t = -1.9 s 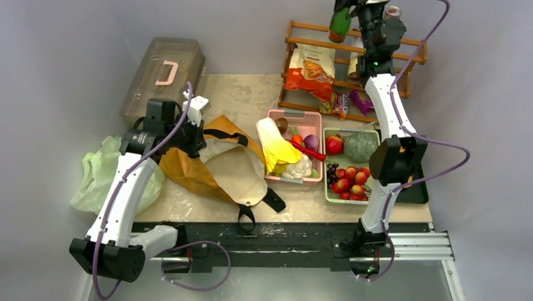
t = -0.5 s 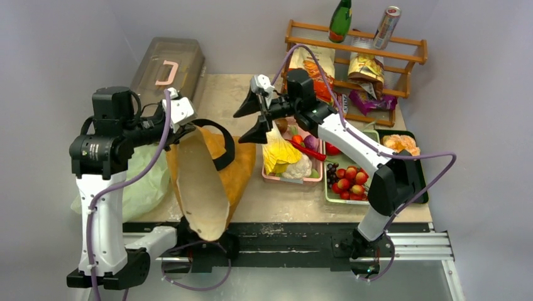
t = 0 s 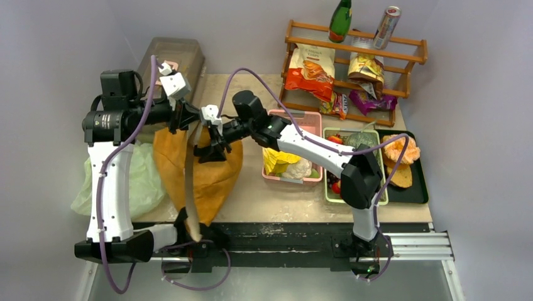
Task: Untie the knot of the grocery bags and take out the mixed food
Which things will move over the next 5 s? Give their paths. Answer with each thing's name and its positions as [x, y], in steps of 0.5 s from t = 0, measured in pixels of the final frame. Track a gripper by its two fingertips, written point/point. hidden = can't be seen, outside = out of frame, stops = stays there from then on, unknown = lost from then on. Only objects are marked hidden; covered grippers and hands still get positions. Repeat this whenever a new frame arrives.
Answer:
orange canvas tote bag: [197, 173] [198, 165] [200, 157] [201, 153] [200, 156] [201, 169] [204, 168] [205, 168] [203, 170] [206, 167] [211, 159]
robot's left gripper: [205, 115]/[205, 115] [195, 103]/[205, 118] [103, 93]/[138, 93] [107, 116]/[143, 114] [116, 125]/[153, 125] [148, 144]/[174, 146] [168, 173]/[178, 172] [152, 163]/[169, 162] [89, 172]/[122, 172] [94, 180]/[122, 183] [130, 185]/[149, 188]
robot's right gripper: [198, 161]/[195, 150] [204, 157]/[204, 157] [204, 125]/[204, 125] [216, 132]/[216, 132] [187, 139]/[189, 139] [184, 186]/[195, 171] [220, 159]/[226, 145] [212, 159]/[220, 143] [166, 178]/[179, 159] [190, 168]/[190, 168] [209, 134]/[209, 134]

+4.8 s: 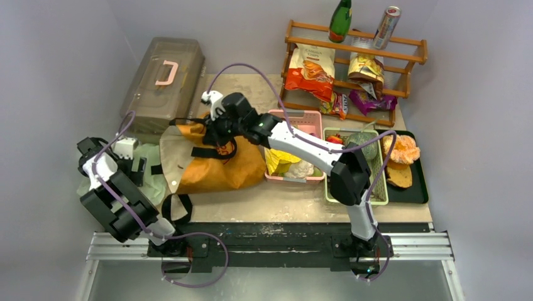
orange canvas tote bag: [212, 160] [211, 156] [209, 159] [206, 158] [206, 154] [205, 148] [207, 161] stops
light green plastic bag: [122, 178] [127, 178] [134, 174] [132, 177] [152, 183] [153, 180] [145, 187] [142, 185] [145, 188] [150, 188] [157, 185]
robot's left gripper: [117, 181]/[142, 184] [143, 185]/[143, 185] [165, 167]/[165, 167] [175, 166]/[175, 166] [197, 168]/[197, 168] [193, 156]/[194, 157] [172, 161]/[187, 171] [135, 150]/[154, 157] [162, 180]/[162, 180] [184, 165]/[184, 165] [183, 148]/[183, 148]
robot's right gripper: [204, 141]/[204, 141] [203, 139]/[203, 139] [193, 135]/[193, 135] [182, 141]/[182, 141] [177, 136]/[177, 136] [176, 139]/[176, 139] [182, 148]/[182, 148] [182, 149]/[182, 149] [181, 147]/[181, 147] [179, 144]/[179, 144] [174, 141]/[175, 141]

